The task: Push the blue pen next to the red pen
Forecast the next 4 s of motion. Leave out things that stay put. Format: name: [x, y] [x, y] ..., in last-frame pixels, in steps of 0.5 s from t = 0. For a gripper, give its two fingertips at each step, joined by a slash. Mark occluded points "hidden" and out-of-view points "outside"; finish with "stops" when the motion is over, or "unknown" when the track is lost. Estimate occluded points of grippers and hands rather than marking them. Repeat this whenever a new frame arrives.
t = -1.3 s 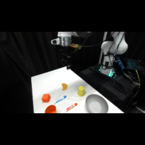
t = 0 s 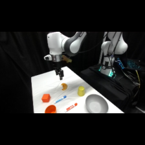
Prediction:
blue marker pen: [60, 100] [60, 100] [60, 100] [60, 100] [60, 100] [61, 102] [65, 106] [66, 110] [65, 109]
red marker pen: [71, 107] [71, 107] [71, 107] [71, 107] [71, 107] [71, 108] [72, 109] [73, 110] [73, 110]
black robot gripper: [57, 75]/[61, 80] [56, 80]/[60, 85] [56, 85]/[59, 89] [57, 91]/[58, 92] [58, 95]/[59, 96] [61, 99]/[62, 100] [65, 105]/[66, 106] [68, 108]/[70, 109] [70, 104]/[71, 105]

